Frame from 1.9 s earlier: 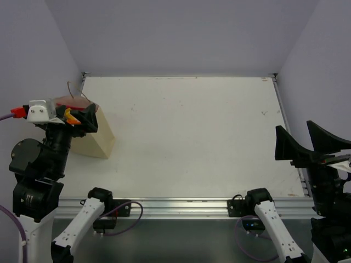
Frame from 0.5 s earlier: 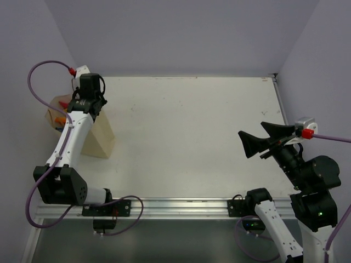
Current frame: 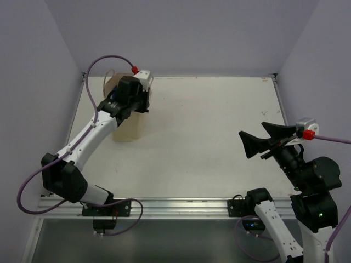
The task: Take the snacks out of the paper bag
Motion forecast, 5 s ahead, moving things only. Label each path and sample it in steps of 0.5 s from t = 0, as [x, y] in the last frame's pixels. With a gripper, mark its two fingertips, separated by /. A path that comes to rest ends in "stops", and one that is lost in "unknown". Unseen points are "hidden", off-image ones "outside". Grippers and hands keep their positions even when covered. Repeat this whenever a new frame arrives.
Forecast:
brown paper bag: [128, 107] [172, 113] [172, 113] [172, 113] [171, 113] [168, 113] [160, 119] [159, 125] stops
orange snack packet: hidden [178, 105] [178, 105] [178, 105] [176, 104] [173, 109] [167, 117] [163, 127] hidden hidden [164, 124]
large red chip bag: hidden [180, 109] [180, 109] [180, 109] [180, 108] [177, 114] [170, 126] [164, 137] [163, 137] [163, 137] [166, 134]
blue chip bag: [117, 95] hidden [164, 104] [164, 104] [162, 103] [160, 105] [155, 113] [152, 120] stops
robot's left gripper: [148, 104]/[148, 104] [173, 114]/[179, 118] [160, 81]/[179, 92] [139, 88]/[157, 93] [153, 90]/[156, 91] [156, 88]/[156, 88] [152, 101]/[152, 101] [149, 107]/[149, 107] [149, 107]/[149, 107] [149, 106]/[149, 106] [146, 105]/[146, 105]
robot's right gripper: [241, 130]/[262, 121] [241, 129]/[262, 121] [240, 128]/[262, 120] [240, 128]/[262, 120] [237, 130]/[257, 120] [214, 114]/[229, 102] [165, 125]/[175, 115] [155, 124]/[166, 119] [150, 129]/[159, 126] [156, 130]/[156, 129] [188, 102]/[189, 102]

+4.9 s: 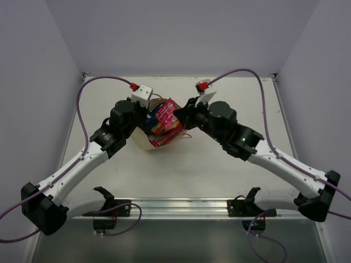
brown paper bag: [159, 124] [161, 123] [162, 131] [162, 133] [161, 136] [160, 139] [160, 135] [161, 131] [160, 129] [159, 127] [158, 124]
small pink snack packet: [167, 112] [218, 94] [198, 124] [197, 124] [197, 124] [197, 124] [197, 124] hidden [197, 124] hidden hidden
orange snack packet: [163, 125] [165, 121] [165, 129] [165, 130] [162, 136] [160, 142] [162, 138] [164, 131] [163, 131] [163, 128] [169, 121]
yellow snack bar: [171, 126] [169, 125] [168, 134] [169, 135] hidden hidden hidden hidden hidden hidden hidden
large red chip bag: [166, 135] [168, 132] [162, 141] [162, 142] [159, 146] [158, 150] [165, 147] [171, 142] [170, 141] [168, 139] [165, 134]
blue chip bag: [150, 119] [152, 117] [154, 121] [155, 122] [153, 127] [153, 131] [153, 129] [153, 126] [152, 124] [152, 121] [151, 116]
robot's left gripper: [147, 105]/[147, 105] [147, 104]/[147, 104] [150, 109]/[150, 109] [151, 111]/[151, 111] [152, 116]/[152, 116] [151, 120]/[151, 120] [153, 120]/[153, 120] [151, 117]/[151, 117] [153, 115]/[153, 115] [152, 114]/[152, 114] [148, 106]/[148, 106]
robot's right gripper: [174, 111]/[175, 111] [224, 94]/[224, 94] [204, 114]/[211, 116] [186, 125]/[196, 120] [156, 147]/[163, 138] [158, 152]/[167, 142] [156, 145]/[170, 139] [163, 130]/[177, 131] [157, 129]/[168, 130] [158, 129]/[160, 129] [166, 121]/[166, 121]

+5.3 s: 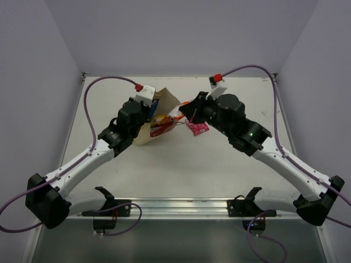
brown paper bag: [156, 118] [157, 117] [158, 118] [161, 121] [163, 123] [164, 124] [166, 125] [167, 126] [168, 125] [166, 118] [162, 113]
orange snack packet: [178, 111] [213, 84] [210, 95] [210, 114] [211, 113] [213, 112] [213, 112] [213, 112] [213, 112] [211, 113] [210, 114]
yellow snack bar: [158, 119] [157, 117] [157, 117] [159, 118] [162, 119] hidden hidden hidden [170, 117] [196, 107] [206, 122]
large red chip bag: [162, 126] [163, 123] [164, 125] [165, 128] [167, 130] [168, 132] [170, 134] [172, 135] [172, 134] [171, 126] [168, 118]
blue chip bag: [150, 111] [149, 110] [150, 111] [153, 112] [156, 113] [158, 114] [160, 114] [162, 115] [163, 114] [160, 111] [154, 109]
robot's left gripper: [144, 103]/[144, 103] [142, 102]/[142, 102] [145, 102]/[145, 102] [149, 103]/[149, 103] [153, 106]/[153, 106] [155, 107]/[155, 107] [157, 108]/[157, 108] [161, 109]/[161, 109] [160, 108]/[160, 108] [157, 105]/[157, 105] [149, 103]/[149, 103]
robot's right gripper: [181, 107]/[181, 107] [227, 66]/[227, 66] [213, 106]/[213, 106] [209, 115]/[217, 118] [172, 118]/[181, 119] [163, 121]/[172, 124] [167, 121]/[175, 125] [169, 122]/[174, 125] [171, 118]/[171, 118] [190, 106]/[190, 106] [220, 111]/[220, 111]

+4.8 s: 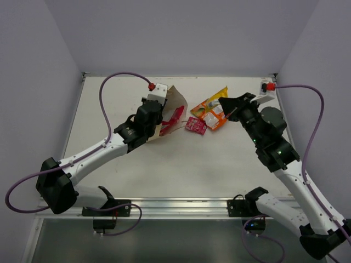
brown paper bag: [165, 114] [160, 112] [158, 117] [159, 120] [161, 123] [162, 123] [162, 122] [163, 124] [163, 122] [155, 117] [152, 115]
yellow snack bar: [216, 99] [195, 148] [182, 154] stops
large red chip bag: [171, 121] [165, 116] [163, 119] [163, 124] [164, 131] [166, 132] [167, 129] [170, 115] [174, 100] [206, 82] [229, 84]
blue chip bag: [157, 109] [149, 108] [148, 111] [151, 114] [155, 117] [156, 118] [156, 116] hidden [152, 117] [148, 111] [148, 110]
robot's left gripper: [154, 104]/[154, 104] [145, 101]/[145, 101] [138, 102]/[138, 102] [142, 104]/[142, 104] [146, 103]/[146, 103] [149, 105]/[149, 105] [149, 107]/[149, 107] [148, 108]/[148, 108] [146, 109]/[146, 109] [134, 106]/[134, 106] [133, 106]/[133, 106]
robot's right gripper: [220, 98]/[220, 98] [196, 142]/[196, 142] [189, 148]/[191, 148] [189, 99]/[201, 100] [163, 126]/[176, 127] [164, 129]/[178, 132] [169, 131]/[169, 131] [168, 111]/[168, 111] [171, 88]/[171, 88] [212, 59]/[213, 59] [233, 67]/[233, 67]

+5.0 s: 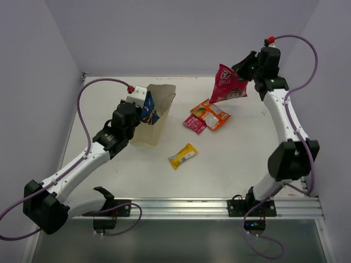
brown paper bag: [152, 115] [153, 115] [155, 115] [157, 118] [159, 122] [161, 124] [161, 123] [162, 120] [164, 112] [163, 113] [158, 112]
large red chip bag: [229, 84] [230, 86] [235, 94] [236, 96] stops
blue chip bag: [148, 110] [149, 110] [152, 110] [154, 113] [157, 119] [160, 126] [161, 126] [166, 119] [182, 91] [208, 84] [249, 118]
robot's left gripper: [133, 105]/[133, 105] [136, 106]/[136, 106] [140, 106]/[140, 106] [141, 105]/[141, 105] [145, 106]/[145, 106] [151, 108]/[151, 108] [153, 111]/[153, 111] [150, 111]/[150, 111] [149, 109]/[149, 109] [149, 110]/[149, 110] [141, 107]/[141, 107]
robot's right gripper: [233, 67]/[234, 67] [239, 75]/[239, 76] [233, 104]/[241, 111] [190, 92]/[201, 92] [160, 107]/[171, 107] [161, 119]/[173, 124] [162, 123]/[165, 125] [166, 116]/[166, 116] [195, 79]/[195, 79] [228, 80]/[228, 80] [264, 120]/[264, 121]

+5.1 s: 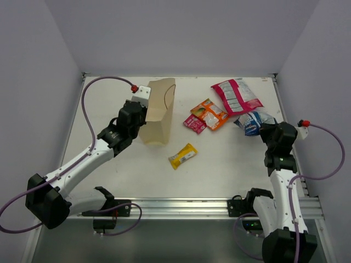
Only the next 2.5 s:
blue chip bag: [254, 123] [247, 134] [245, 140] stops
robot's left gripper: [140, 107]/[140, 107] [140, 107]/[140, 107] [131, 94]/[150, 98] [112, 86]/[138, 89] [75, 95]/[103, 94] [62, 101]/[92, 98]
robot's right gripper: [263, 124]/[263, 124] [250, 133]/[255, 144] [264, 109]/[277, 123] [285, 95]/[309, 105] [290, 120]/[320, 122] [291, 120]/[321, 122]

